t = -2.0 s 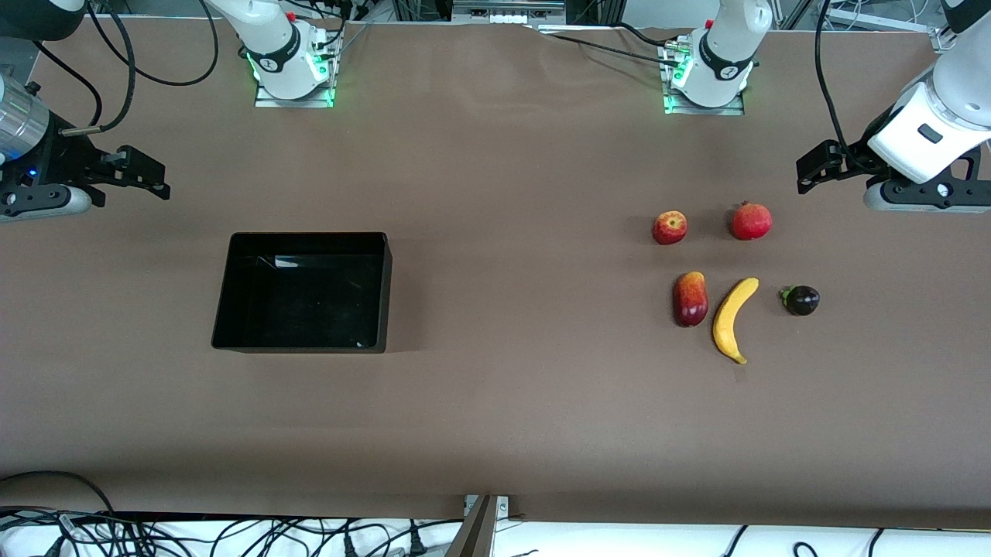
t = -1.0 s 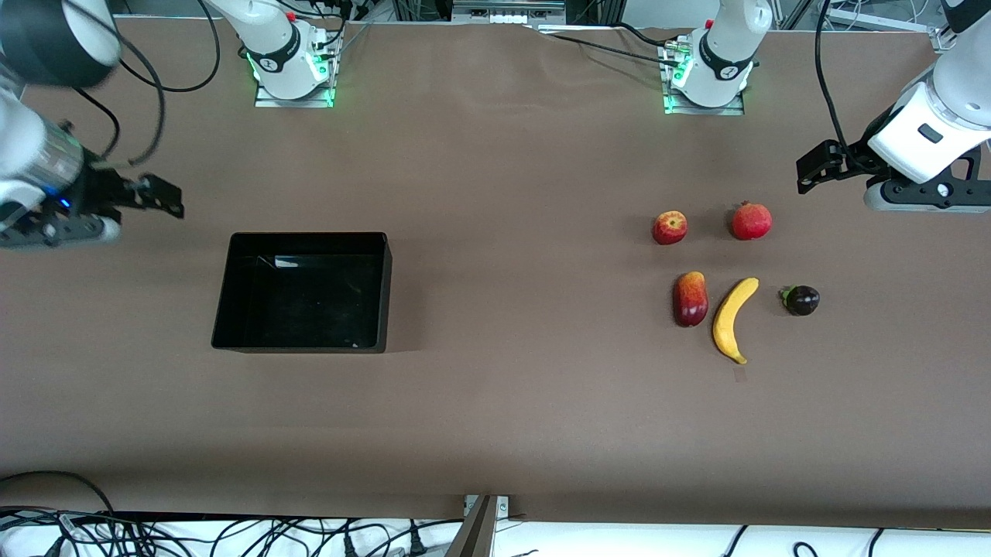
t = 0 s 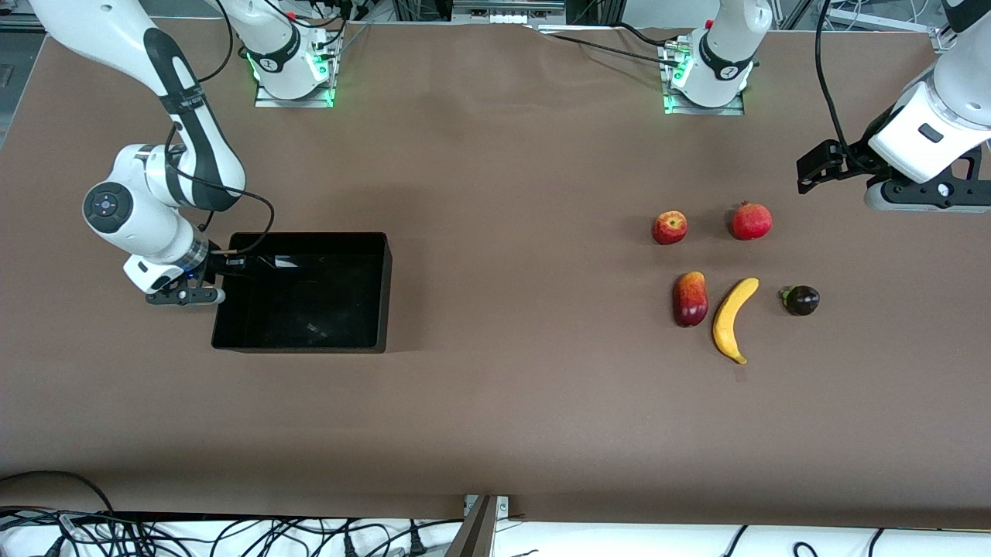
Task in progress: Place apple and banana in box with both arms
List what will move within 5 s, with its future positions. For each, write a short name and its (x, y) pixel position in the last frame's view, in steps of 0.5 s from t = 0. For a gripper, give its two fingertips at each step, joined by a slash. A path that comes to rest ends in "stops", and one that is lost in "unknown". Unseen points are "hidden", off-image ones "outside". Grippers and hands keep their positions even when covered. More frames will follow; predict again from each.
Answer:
black box: (302, 292) (303, 292) (303, 291) (358, 286) (452, 277) (541, 271) (571, 275) stops
robot's left gripper: (802, 188)/(865, 189) (802, 188)/(865, 189) (802, 188)/(865, 189) (801, 187)/(864, 189) (780, 182)/(845, 187) (781, 183)/(846, 188) (784, 184)/(849, 189) (779, 178)/(842, 183) (701, 190)/(753, 195) (669, 201)/(714, 209) (664, 211)/(705, 223)
robot's right gripper: (213, 279)/(253, 277) (228, 278)/(246, 278) (234, 277)/(235, 277) (250, 275)/(252, 275) (368, 266)/(370, 266) (457, 260)/(459, 260) (487, 263)/(489, 263) (490, 265)/(492, 266) (480, 274)/(501, 273) (384, 278)/(434, 282) (278, 253)/(335, 258)

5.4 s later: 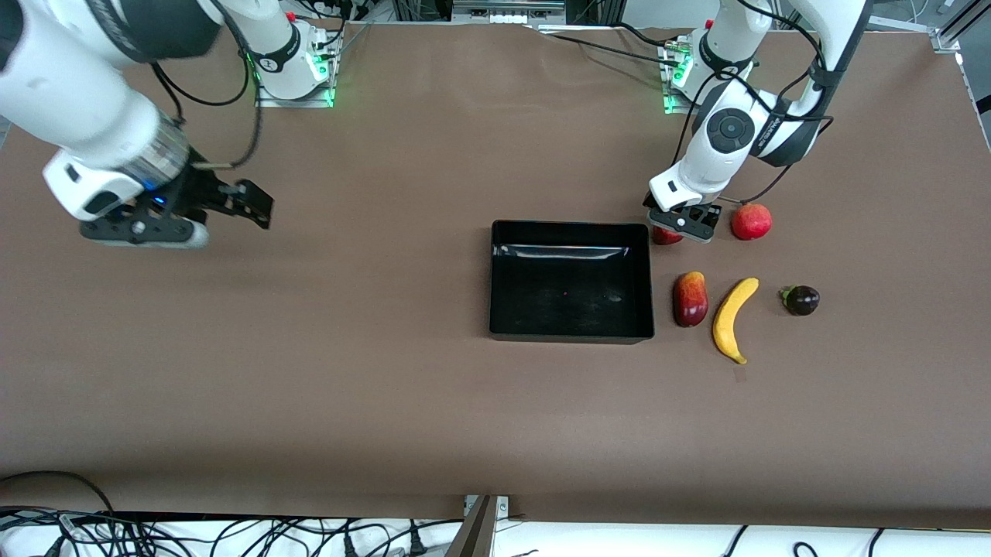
red-yellow apple: (669, 227) (669, 227) (686, 219) (669, 226) (637, 239) (605, 252) (597, 255) stops
yellow banana: (731, 319) (731, 319) (731, 319) (731, 319) (731, 319) (731, 319) (731, 319) (731, 319) (736, 323) (735, 325) (671, 309)
robot's left gripper: (654, 215)/(691, 228) (657, 220)/(684, 230) (684, 216)/(716, 224) (605, 235)/(637, 238) (584, 253)/(613, 256) (590, 249)/(631, 250) (691, 276)/(737, 284) (723, 293)/(758, 317) (723, 294)/(748, 312) (738, 301)/(751, 310) (737, 285)/(751, 295)
robot's right gripper: (205, 220)/(263, 222) (152, 209)/(209, 210) (120, 209)/(178, 209) (113, 204)/(172, 204) (110, 203)/(171, 204) (110, 204)/(171, 205) (121, 205)/(183, 203) stops

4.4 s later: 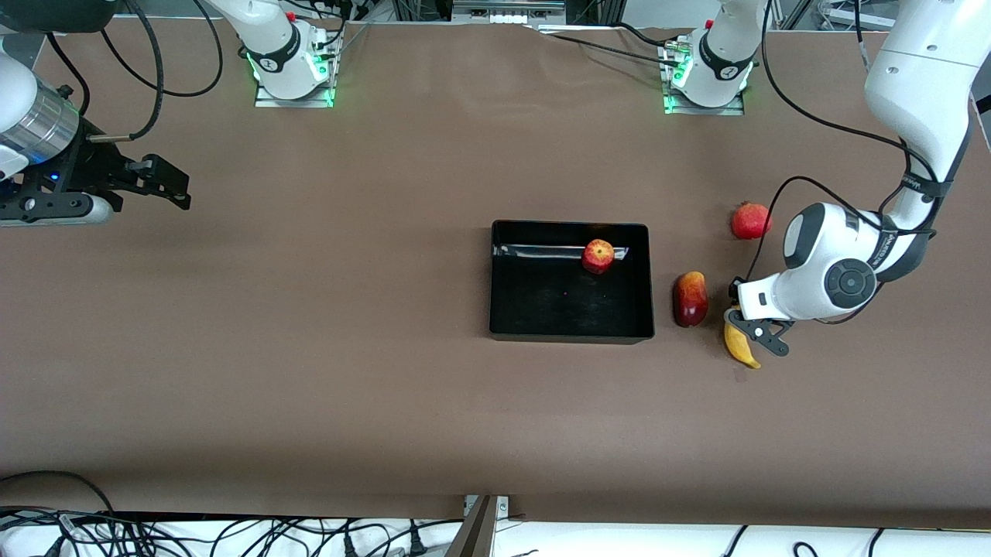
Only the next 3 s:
yellow banana: (742, 326) (678, 311) (614, 295) (557, 282) (546, 283) stops
robot's left gripper: (736, 301)/(748, 310) (745, 286)/(760, 297) (578, 244)/(594, 250) (540, 259)/(554, 262) (536, 263)/(563, 268) (661, 267)/(716, 265) (781, 240)/(842, 241)

